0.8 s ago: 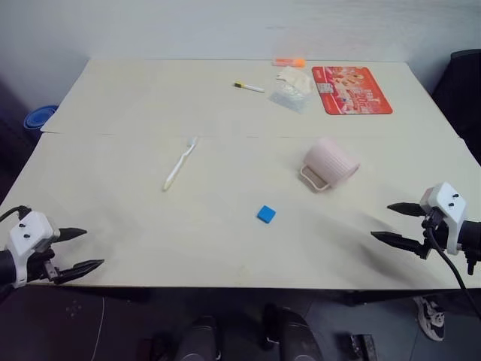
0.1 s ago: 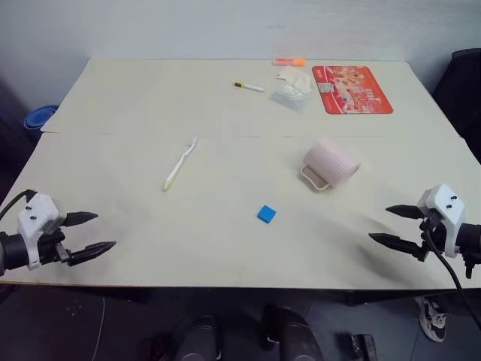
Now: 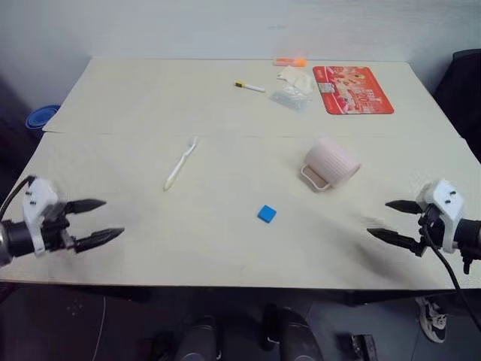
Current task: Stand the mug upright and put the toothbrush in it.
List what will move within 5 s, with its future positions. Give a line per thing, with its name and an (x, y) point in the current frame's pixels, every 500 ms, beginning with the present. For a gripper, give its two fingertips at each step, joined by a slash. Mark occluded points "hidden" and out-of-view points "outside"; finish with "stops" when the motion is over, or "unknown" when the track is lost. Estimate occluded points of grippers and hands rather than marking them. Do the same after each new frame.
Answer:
blue square block: (265, 214) (265, 214) (265, 214) (265, 214) (265, 214) (266, 214) (339, 196) (412, 177) (386, 203) hidden hidden
pink mug: (328, 164) (328, 164) (328, 164) (328, 164) (328, 164) (328, 164) (328, 164) (328, 164) (328, 164) (328, 164) (315, 167)
left gripper: (106, 202)/(125, 229) (210, 191)/(215, 231) (223, 194)/(225, 233) (210, 198)/(214, 235) (207, 197)/(210, 235) (208, 190)/(211, 229) (223, 183)/(225, 222) (242, 176)/(242, 216) (243, 176)/(243, 215) (238, 176)/(240, 215) (232, 174)/(235, 213)
right gripper: (385, 204)/(367, 229) (319, 177)/(302, 196) (307, 167)/(294, 185) (274, 192)/(261, 213) (258, 201)/(245, 222) (259, 204)/(249, 219) (330, 190)/(321, 197) (388, 184)/(381, 186) (360, 170)/(345, 183) (319, 164)/(306, 179) (287, 173)/(281, 183)

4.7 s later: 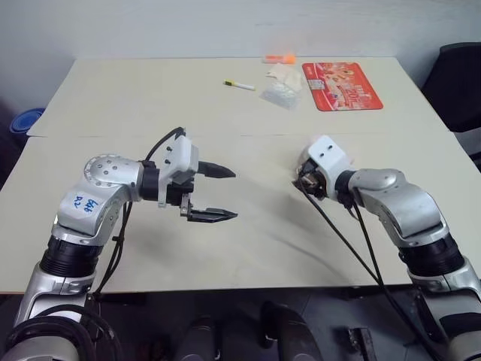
pink mug: (328, 164) (305, 169) (282, 174) (265, 180) (270, 182) stops
white toothbrush: hidden hidden hidden (174, 163) (174, 163) (174, 163) (175, 164) (175, 160) (201, 133) (304, 96) (290, 133)
left gripper: (236, 175)/(238, 215) (230, 173)/(233, 212) (224, 170)/(228, 209) (218, 167)/(223, 205) (200, 164)/(209, 200) (183, 157)/(192, 183) (187, 159)/(186, 172) (187, 153)/(182, 159) (211, 121)/(209, 126) (312, 82)/(317, 86) (295, 120)/(303, 123)
right gripper: (299, 171)/(293, 183) (279, 174)/(274, 183) (259, 177)/(254, 183) (246, 183)/(240, 187) (275, 208)/(265, 225) (295, 201)/(283, 232) (294, 176)/(281, 214) (299, 162)/(284, 202) (324, 165)/(303, 197) (356, 168)/(327, 192) (362, 163)/(330, 187)

